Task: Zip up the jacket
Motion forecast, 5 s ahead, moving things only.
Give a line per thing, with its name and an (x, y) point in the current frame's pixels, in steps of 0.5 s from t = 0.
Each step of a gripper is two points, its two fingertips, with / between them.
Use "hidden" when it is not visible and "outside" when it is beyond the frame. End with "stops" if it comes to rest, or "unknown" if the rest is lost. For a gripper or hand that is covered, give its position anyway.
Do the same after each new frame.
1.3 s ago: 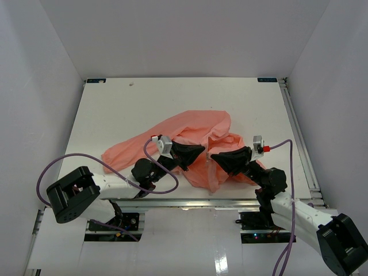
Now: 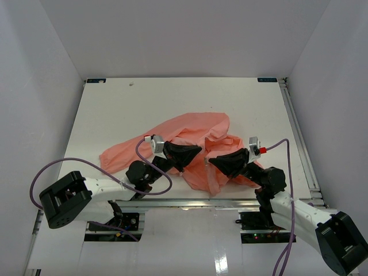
robot's left gripper: (201, 147)/(201, 147) (201, 148)/(201, 148) (201, 148)/(201, 148) (201, 149)/(201, 149) (201, 149)/(201, 149) (203, 150)/(203, 150) (203, 151)/(203, 151) (204, 151)/(204, 151) (205, 152)/(205, 152) (205, 153)/(205, 153) (206, 155)/(206, 156)

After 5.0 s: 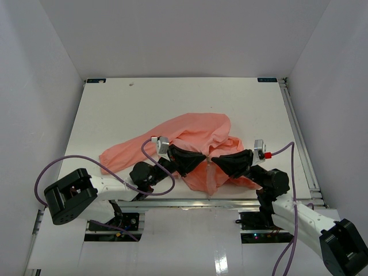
robot's left gripper: (206, 155)/(206, 156) (206, 157)/(207, 157) (206, 158)/(206, 158) (206, 159)/(206, 159) (206, 159)/(206, 159) (205, 159)/(205, 159) (205, 160)/(205, 160) (204, 159)/(204, 159) (204, 158)/(204, 158) (202, 158)/(202, 158) (193, 155)/(193, 155)
robot's right gripper: (212, 157)/(212, 157) (212, 157)/(212, 157) (212, 157)/(212, 157) (211, 155)/(211, 155) (211, 155)/(211, 155) (209, 152)/(209, 152) (207, 150)/(207, 150) (207, 149)/(207, 149) (206, 150)/(206, 150) (204, 151)/(205, 151) (204, 152)/(208, 149)

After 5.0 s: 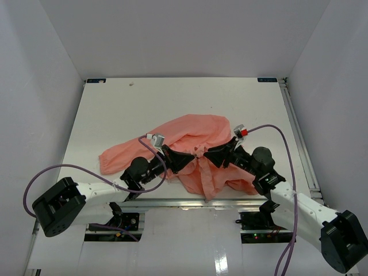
robot's left gripper: (194, 155)/(194, 155) (192, 156)/(192, 156) (192, 157)/(192, 157) (192, 157)/(192, 157) (192, 157)/(192, 157) (192, 157)/(192, 157) (193, 156)/(193, 156) (192, 156)/(192, 156) (192, 156)/(192, 156) (192, 157)/(192, 157) (183, 156)/(189, 159)
robot's right gripper: (204, 153)/(208, 149) (210, 146)/(218, 140) (193, 165)/(199, 154) (193, 168)/(200, 158) (193, 166)/(199, 157) (195, 163)/(198, 159) (194, 160)/(197, 157) (196, 158)/(196, 158) (197, 156)/(197, 156) (197, 160)/(197, 160) (192, 162)/(192, 162)

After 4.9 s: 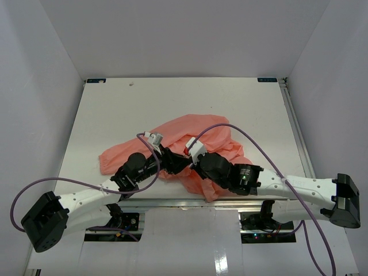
robot's left gripper: (185, 156)/(191, 160) (180, 158)/(185, 159) (186, 161)/(189, 162) (187, 162)/(187, 162) (188, 162)/(188, 162) (188, 159)/(188, 159) (188, 161)/(188, 161) (188, 161)/(188, 161) (188, 161)/(188, 161) (189, 182)/(189, 182) (186, 185)/(186, 185)
robot's right gripper: (193, 161)/(193, 161) (190, 163)/(190, 163) (190, 164)/(190, 164) (192, 163)/(192, 163) (192, 159)/(192, 159) (191, 154)/(191, 154) (192, 154)/(192, 154) (191, 151)/(191, 151) (189, 147)/(189, 147) (190, 115)/(190, 115) (193, 139)/(199, 130)

